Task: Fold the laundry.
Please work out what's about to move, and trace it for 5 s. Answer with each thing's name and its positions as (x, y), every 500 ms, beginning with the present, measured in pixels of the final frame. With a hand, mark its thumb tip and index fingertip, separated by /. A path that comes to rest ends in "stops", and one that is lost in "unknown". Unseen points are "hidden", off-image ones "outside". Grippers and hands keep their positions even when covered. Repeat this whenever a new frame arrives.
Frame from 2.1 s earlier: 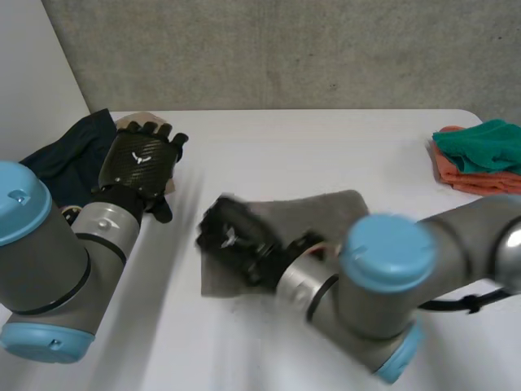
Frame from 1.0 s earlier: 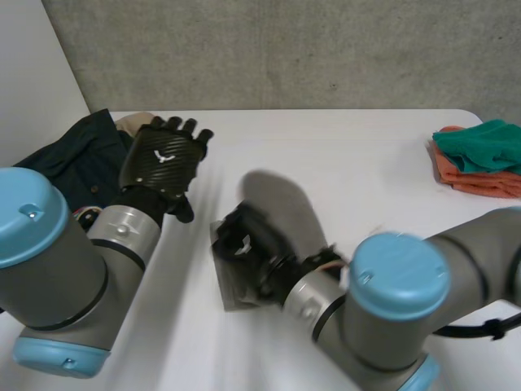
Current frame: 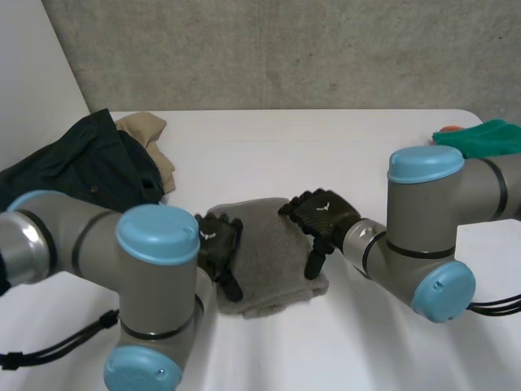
gray towel: (267, 257) (261, 249) (255, 242) (248, 235) (413, 104) (484, 131) (484, 136) (484, 138) (484, 138) (484, 138) hidden
dark navy shorts: (81, 183) (81, 183) (81, 183) (81, 183) (81, 183) (81, 183) (81, 183) (81, 183) (81, 183) (99, 173) (159, 202)
left robot hand: (237, 297)/(239, 222) (248, 279)/(263, 194) (260, 260)/(287, 166) (271, 242)/(312, 138) (268, 193)/(315, 96) (269, 182)/(320, 92) (297, 198)/(357, 100) (308, 182)/(377, 68) (91, 155)/(106, 110) (116, 140)/(129, 112) (135, 193)/(152, 149)
right robot hand: (310, 275)/(281, 212) (293, 263)/(271, 210) (276, 250)/(262, 209) (259, 237)/(252, 208) (432, 111)/(433, 78) (519, 143)/(519, 112) outside outside (357, 279)/(314, 206) (366, 292)/(322, 220) (353, 278)/(313, 208)

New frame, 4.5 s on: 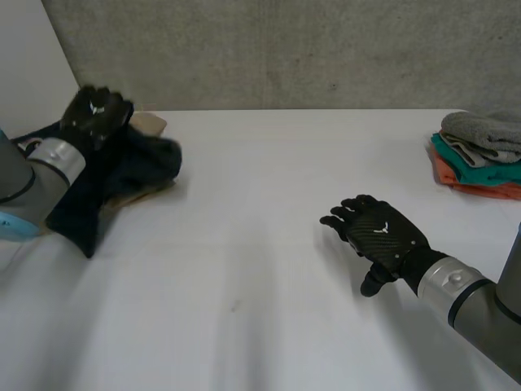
dark navy shorts: (99, 173) (159, 202) (219, 231) (259, 230) (269, 185) (270, 111) (240, 61) (273, 207) (273, 208) (274, 206) (285, 202)
left robot hand: (116, 140)/(129, 112) (135, 193)/(152, 149) (153, 245)/(175, 186) (160, 237)/(181, 176) (149, 136)/(164, 97) (151, 38)/(161, 26) (144, 50)/(156, 40) (198, 259)/(224, 209) (189, 300)/(208, 258) (199, 253)/(215, 223) (192, 232)/(208, 201)
right robot hand: (366, 292)/(322, 220) (353, 278)/(313, 208) (339, 264)/(304, 196) (353, 215)/(323, 155) (409, 113)/(384, 70) (414, 29)/(400, 15) (399, 59)/(388, 44) (366, 256)/(347, 222) (367, 260)/(347, 223) (369, 261)/(351, 226) (400, 257)/(374, 187)

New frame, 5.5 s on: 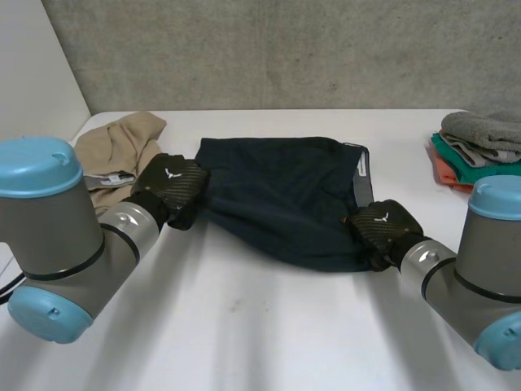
dark navy shorts: (285, 200) (293, 147) (281, 90) (265, 140) (265, 262) (273, 239) (288, 223) (295, 228) (296, 237) (285, 243) (275, 249)
left robot hand: (190, 223)/(205, 191) (122, 88)/(135, 61) (148, 0)/(155, 0) (172, 137)/(183, 98) (165, 358)/(179, 332) (207, 171)/(219, 147) (218, 181)/(229, 130) (209, 186)/(224, 119) (200, 197)/(218, 119) (212, 236)/(223, 162) (225, 276)/(228, 205)
right robot hand: (366, 255)/(347, 222) (423, 96)/(405, 65) (401, 8)/(396, 0) (353, 137)/(341, 101) (373, 287)/(361, 265) (362, 213)/(349, 191) (381, 216)/(357, 167) (384, 205)/(364, 165) (377, 199)/(362, 169) (350, 223)/(328, 181) (323, 248)/(294, 193)

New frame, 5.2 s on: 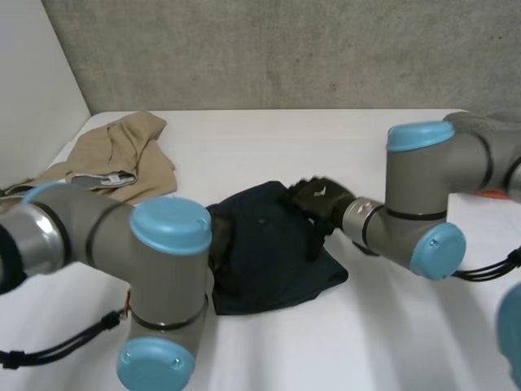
gray towel: (484, 138) (484, 138) (484, 138) (484, 138) (484, 138) (482, 156) stops
dark navy shorts: (270, 252) (260, 239) (250, 227) (282, 186) (484, 33) (485, 126) (484, 122) stops
khaki shorts: (96, 177) (96, 177) (96, 177) (96, 177) (96, 177) (96, 177) (96, 177) (96, 177) (96, 177) (116, 159) (285, 191)
left robot hand: (230, 292)/(230, 222) (249, 269)/(268, 186) (268, 246)/(305, 150) (282, 218)/(335, 111) (274, 168)/(338, 60) (284, 179)/(349, 73) (302, 166)/(380, 42) (248, 167)/(316, 54) (87, 187)/(112, 133) (114, 116)/(117, 86) (287, 161)/(307, 102)
right robot hand: (312, 257)/(281, 198) (294, 242)/(273, 191) (276, 226)/(265, 185) (304, 184)/(301, 149) (513, 37)/(509, 0) outside outside outside (375, 270)/(329, 199) (376, 273)/(331, 200) (422, 242)/(400, 163)

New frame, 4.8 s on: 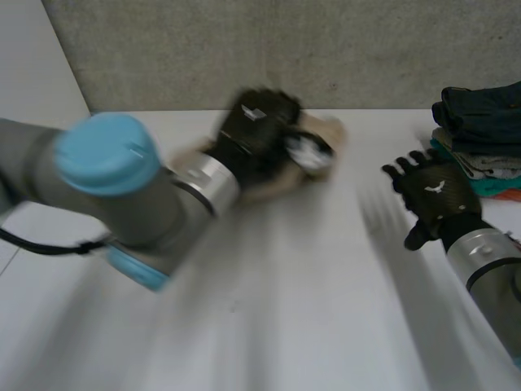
khaki shorts: (256, 161) (327, 236) (327, 236) (320, 238) (313, 240) (308, 239) (309, 222) (261, 145) (248, 118) (248, 108) (262, 233)
left robot hand: (283, 151)/(296, 114) (291, 178)/(323, 84) (230, 206)/(259, 162) (207, 220)/(234, 168) (183, 235)/(209, 174) (167, 245)/(192, 184) (185, 242)/(205, 210) (78, 76)/(97, 46) (95, 67)/(109, 29) (150, 108)/(160, 61) (161, 304)/(177, 277)
right robot hand: (409, 245)/(385, 168) (441, 237)/(423, 156) (396, 327)/(370, 247) (399, 324)/(368, 242) (402, 322)/(366, 236) (399, 309)/(362, 228) (373, 255)/(353, 208) (433, 83)/(438, 44) (406, 66)/(407, 26) (353, 95)/(341, 53) (373, 264)/(357, 240)

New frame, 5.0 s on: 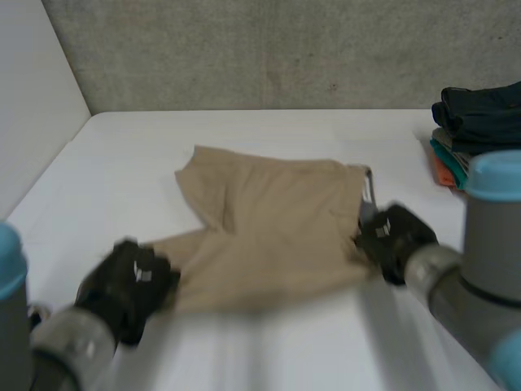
khaki shorts: (262, 233) (269, 293) (267, 293) (264, 291) (261, 290) (268, 272) (277, 251) (291, 236) (309, 243) (267, 251) (275, 257)
left robot hand: (161, 304)/(177, 277) (186, 285)/(213, 246) (199, 248)/(225, 220) (175, 311)/(207, 259) (151, 375)/(189, 298) (161, 328)/(195, 249) (180, 254)/(207, 177) (195, 195)/(216, 119) (192, 195)/(212, 113) (185, 179)/(199, 89) (234, 290)/(239, 219)
right robot hand: (373, 264)/(357, 240) (382, 327)/(364, 301) (380, 323)/(361, 296) (381, 317)/(361, 288) (381, 311)/(361, 279) (385, 296)/(364, 253) (390, 279)/(368, 223) (404, 256)/(383, 196) (414, 223)/(393, 185) (263, 247)/(212, 174) (313, 276)/(289, 215)

